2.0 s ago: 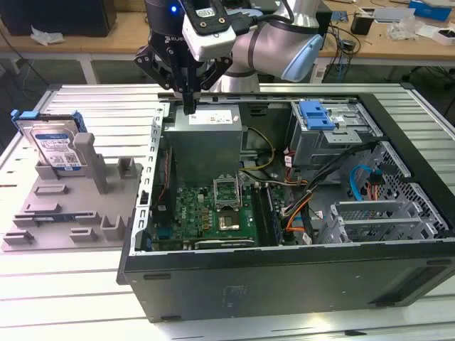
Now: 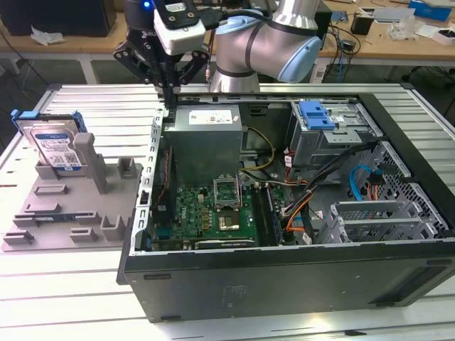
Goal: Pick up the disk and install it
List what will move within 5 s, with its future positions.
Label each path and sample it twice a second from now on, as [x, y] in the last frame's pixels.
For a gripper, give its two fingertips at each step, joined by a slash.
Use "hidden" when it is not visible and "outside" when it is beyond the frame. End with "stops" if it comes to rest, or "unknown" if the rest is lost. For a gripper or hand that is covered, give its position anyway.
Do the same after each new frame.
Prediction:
gripper: [171, 107]/[171, 107] [162, 105]/[162, 105] [151, 104]/[151, 104] [141, 101]/[141, 101] [132, 99]/[132, 99] [120, 97]/[120, 97] [110, 95]/[110, 95] [101, 92]/[100, 92] [88, 89]/[88, 89] [77, 86]/[77, 86] [67, 84]/[67, 84]

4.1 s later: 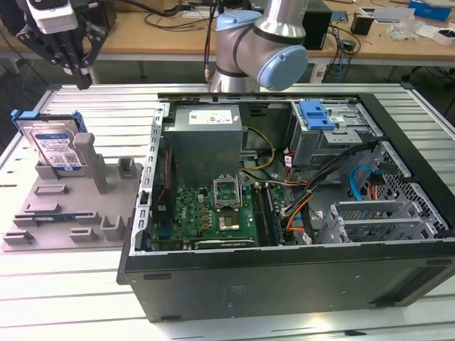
gripper: [87, 89]/[86, 89] [75, 86]/[75, 86] [65, 84]/[64, 84] [50, 83]/[50, 83] [45, 82]/[45, 82] stops

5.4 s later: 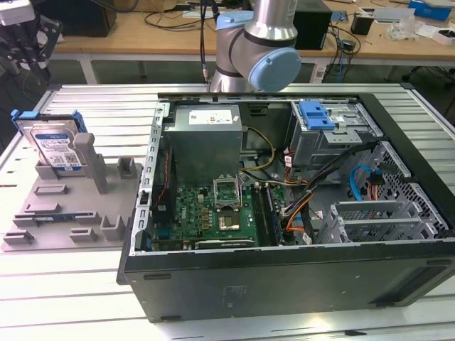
gripper: [44, 83]/[43, 83] [44, 83]/[43, 83] [50, 82]/[35, 84] [53, 80]/[29, 85] [52, 80]/[29, 86] [52, 80]/[29, 87] [51, 80]/[29, 88] [50, 80]/[29, 89] [49, 80]/[29, 90] stops

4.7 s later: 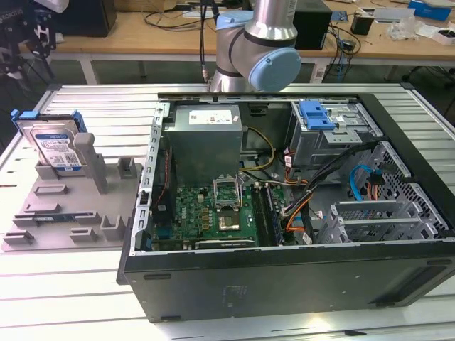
gripper: [47, 80]/[29, 91] [45, 80]/[30, 92] [43, 81]/[31, 92] [42, 81]/[32, 93] [41, 81]/[32, 93] [41, 81]/[32, 93] [40, 82]/[31, 94] [40, 82]/[31, 94] [34, 84]/[24, 96] [31, 88]/[21, 100] [32, 91]/[22, 104]

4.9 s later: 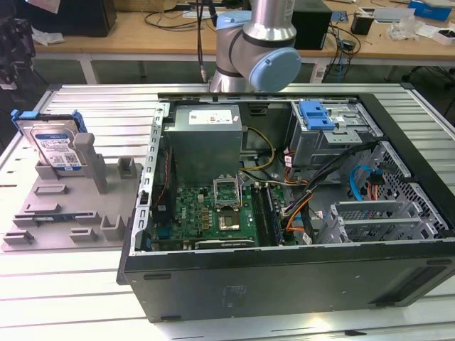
gripper: [32, 90]/[22, 103] [33, 94]/[23, 106] [34, 97]/[24, 109] [35, 99]/[26, 111] [35, 101]/[26, 114] [35, 103]/[27, 116] [35, 105]/[27, 118] [35, 108]/[28, 120] [36, 110]/[29, 123] stops

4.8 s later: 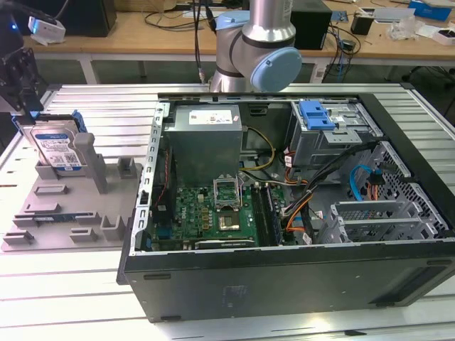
gripper: [37, 113]/[29, 126] [38, 114]/[30, 127] [38, 116]/[31, 129] [39, 118]/[32, 131] [40, 120]/[33, 133] [41, 122]/[34, 135] [42, 123]/[35, 136] [43, 125]/[36, 138] stops

